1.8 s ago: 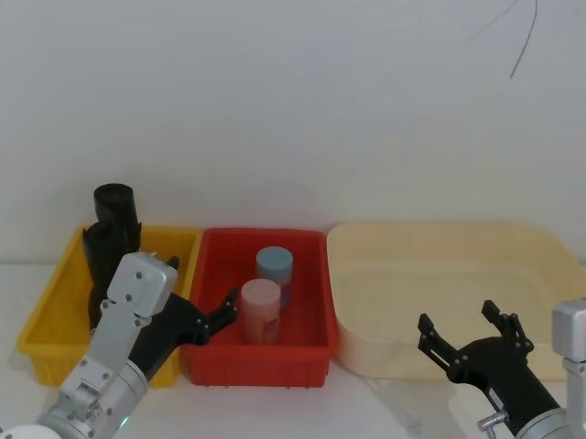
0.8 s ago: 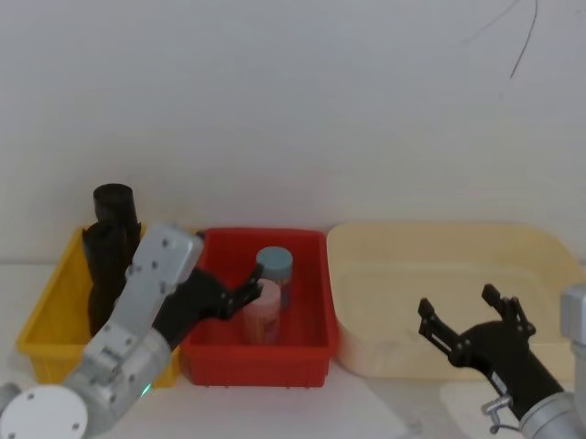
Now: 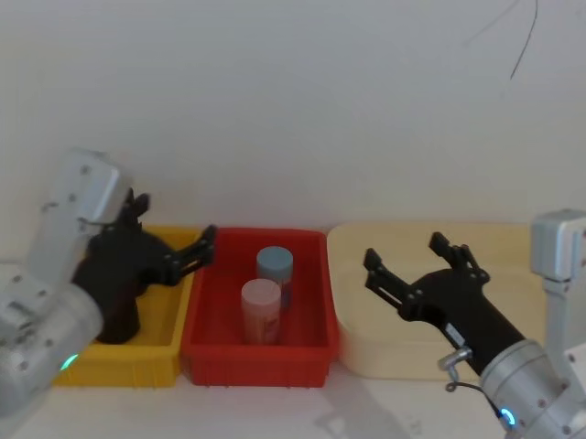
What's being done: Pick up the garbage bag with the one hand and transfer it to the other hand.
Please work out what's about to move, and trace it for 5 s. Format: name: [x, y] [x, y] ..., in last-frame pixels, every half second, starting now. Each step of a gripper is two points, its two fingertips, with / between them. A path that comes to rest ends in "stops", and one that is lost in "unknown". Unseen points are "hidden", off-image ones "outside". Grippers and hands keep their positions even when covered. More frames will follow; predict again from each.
left gripper: [145, 199]/[211, 231] [55, 224]/[121, 264] [43, 224]/[106, 265] [46, 237]/[105, 273] [47, 244]/[104, 277] [58, 242]/[115, 271] [74, 240]/[131, 263] [84, 235]/[139, 257] [92, 231]/[145, 252] stops
right gripper: [371, 254]/[437, 238] [296, 253]/[362, 229] [244, 258]/[309, 230] [224, 269]/[285, 239] [224, 267]/[283, 238] [235, 267]/[292, 241] [246, 279]/[302, 254] [243, 287]/[297, 260] [239, 294]/[291, 265] [234, 300]/[285, 269] [233, 306]/[282, 275]

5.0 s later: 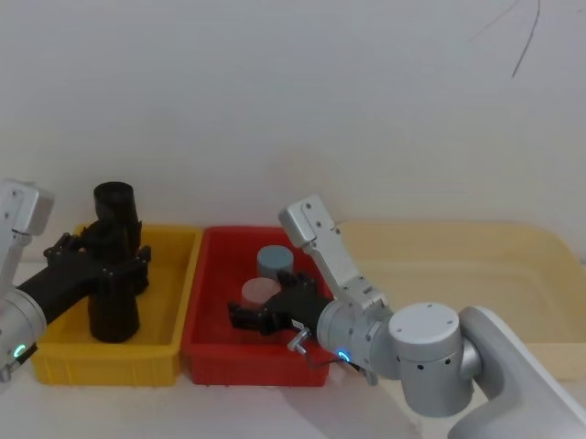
black garbage bag roll: [111, 283] [111, 283] [111, 283] [113, 283] [114, 283] [114, 283] [139, 237] [165, 190] [224, 160] [302, 145] [347, 138]
pink-lidded toothpick jar: [261, 312] [261, 312] [261, 312] [261, 312] [261, 312] [261, 312] [305, 266] [349, 220] [416, 190] [480, 215] [491, 265]
left gripper: [92, 230]/[146, 251] [92, 230]/[146, 251] [93, 233]/[145, 250] [103, 237]/[134, 249] [103, 237]/[134, 249] [103, 237]/[134, 249] [128, 190]/[157, 205] [153, 143]/[181, 160] [213, 111]/[239, 130] [292, 94]/[315, 116] [339, 88]/[360, 110]
right gripper: [233, 306]/[282, 275] [233, 308]/[281, 277] [234, 307]/[279, 279] [241, 304]/[274, 284] [241, 304]/[274, 284] [241, 304]/[274, 284] [285, 255]/[320, 239] [329, 207]/[366, 193] [396, 176]/[436, 165] [464, 175]/[511, 167] [482, 187]/[538, 179]

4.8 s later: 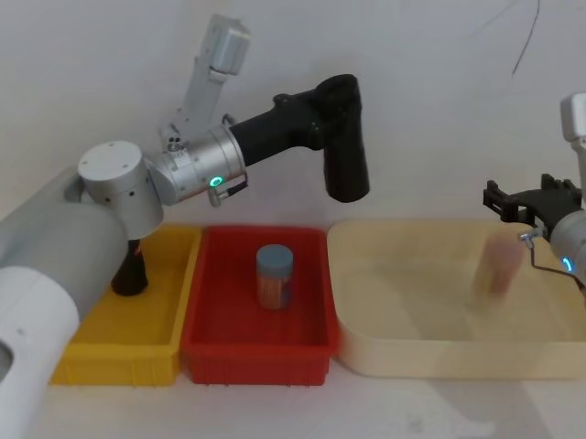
black garbage bag roll: [343, 138] [353, 138] [362, 139] [370, 139] [371, 139] [371, 139] [368, 139] [363, 140] [361, 141] [356, 142] [365, 142]
pink-lidded toothpick jar: [498, 264] [481, 266] [465, 267] [452, 268] stops
left gripper: [335, 88]/[355, 110] [346, 87]/[366, 109] [356, 87]/[377, 109] [365, 87]/[386, 109] [365, 87]/[386, 109] [365, 87]/[386, 109] [365, 87]/[386, 109] [365, 87]/[386, 109] [365, 87]/[387, 109] [365, 87]/[388, 108] [362, 86]/[393, 112]
right gripper: [491, 186]/[547, 179] [468, 189]/[524, 178] [445, 192]/[501, 177] [418, 193]/[474, 174] [373, 188]/[427, 166] [348, 176]/[403, 151] [334, 163]/[389, 137] [326, 152]/[379, 129] [329, 144]/[376, 127] [335, 137]/[372, 126] [345, 134]/[381, 124]

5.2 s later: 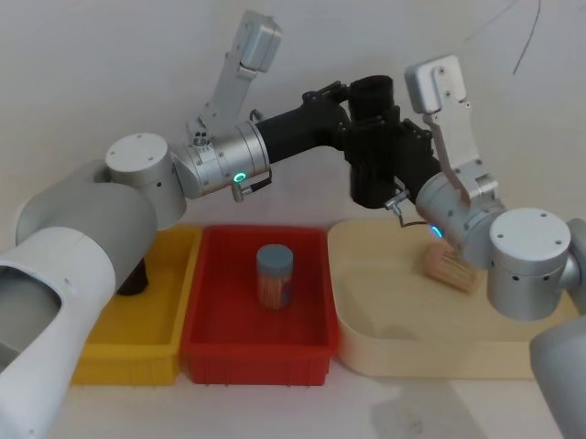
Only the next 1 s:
black garbage bag roll: [373, 142] [432, 143] [479, 261]
right gripper: [351, 134]/[388, 123] [408, 134]/[449, 124] [473, 147]/[534, 134]

